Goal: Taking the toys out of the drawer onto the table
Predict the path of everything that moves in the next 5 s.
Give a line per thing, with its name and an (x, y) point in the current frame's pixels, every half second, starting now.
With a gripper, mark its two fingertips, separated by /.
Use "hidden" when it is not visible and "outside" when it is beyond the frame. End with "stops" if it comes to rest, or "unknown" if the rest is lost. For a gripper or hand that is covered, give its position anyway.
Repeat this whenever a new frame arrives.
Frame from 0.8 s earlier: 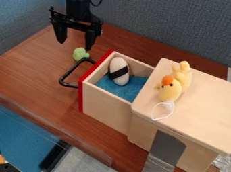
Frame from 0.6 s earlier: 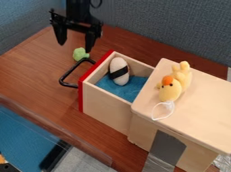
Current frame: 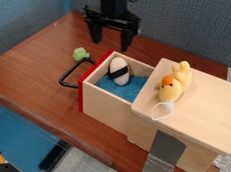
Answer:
white plush sushi with black band: (119, 71) (119, 71) (119, 73) (110, 77) (112, 79) (113, 79) (112, 78) (112, 78) (112, 78) (111, 80) (111, 80)
wooden drawer with red front and black handle: (115, 90) (115, 90) (114, 89) (106, 90) (105, 93) (105, 95) (106, 94) (106, 94) (106, 94) (106, 94) (106, 92)
black robot gripper: (96, 43)/(123, 51) (114, 59)/(139, 70) (113, 64)/(136, 76) (103, 69)/(120, 81) (109, 68)/(119, 75) (113, 58)/(118, 60) (107, 54)/(115, 57) (100, 64)/(118, 75) (103, 64)/(121, 85) (105, 71)/(122, 90) (104, 72)/(120, 90)

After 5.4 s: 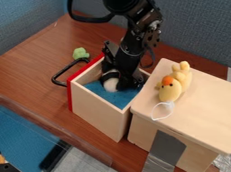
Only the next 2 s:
white plush sushi with black band: (111, 80) (106, 57) (96, 35) (93, 34) (98, 42)
black robot gripper: (104, 73)/(119, 90) (97, 51)/(114, 64) (86, 31)/(105, 40) (84, 31)/(103, 38) (89, 38)/(106, 44)

